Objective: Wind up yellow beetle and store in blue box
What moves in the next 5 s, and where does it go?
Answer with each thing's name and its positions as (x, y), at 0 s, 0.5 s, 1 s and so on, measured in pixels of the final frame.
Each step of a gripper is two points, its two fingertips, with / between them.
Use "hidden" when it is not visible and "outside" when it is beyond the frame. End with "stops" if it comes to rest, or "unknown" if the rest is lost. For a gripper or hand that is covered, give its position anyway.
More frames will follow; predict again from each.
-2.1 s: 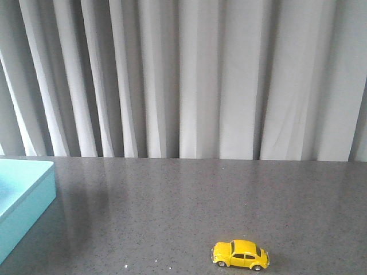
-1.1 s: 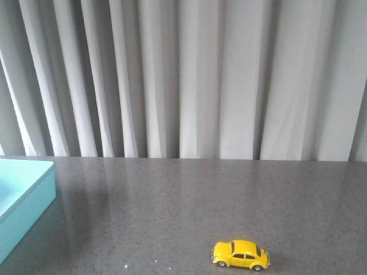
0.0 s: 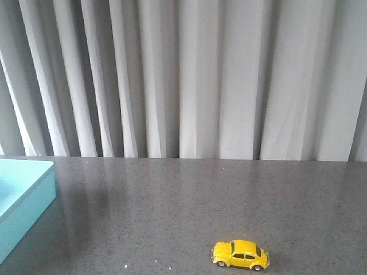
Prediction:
yellow toy beetle car: (240, 255) (240, 255) (240, 255) (240, 255) (242, 255) (263, 256) (312, 258) (363, 260) (326, 251) (167, 228) (78, 214)
robot's right gripper: outside (324, 155)/(359, 157) (240, 208)/(271, 209) (240, 238)/(271, 239) (244, 242)/(269, 242) (268, 251)/(290, 248) (315, 257)/(333, 252) outside (342, 225)/(350, 223) (364, 98)/outside outside

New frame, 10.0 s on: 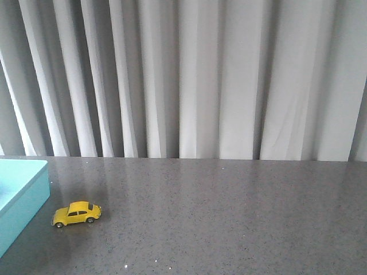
yellow toy beetle car: (77, 214) (77, 214) (77, 214) (77, 214) (77, 214) (77, 214) (77, 214) (77, 213) (78, 213) (66, 183) (49, 143)
robot's left gripper: outside outside outside outside outside (36, 120)/(58, 134) (67, 174)/(81, 189) (74, 184)/(86, 197) (80, 203)/(91, 216) (78, 190)/(86, 199) outside/(12, 127)

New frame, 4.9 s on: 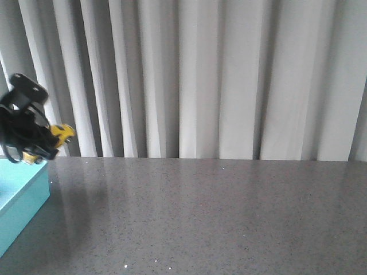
yellow toy beetle car: (49, 143) hidden hidden (1, 206) stops
robot's left gripper: (38, 131)/(51, 139) outside outside outside (5, 118)/(6, 118) outside outside outside outside outside outside

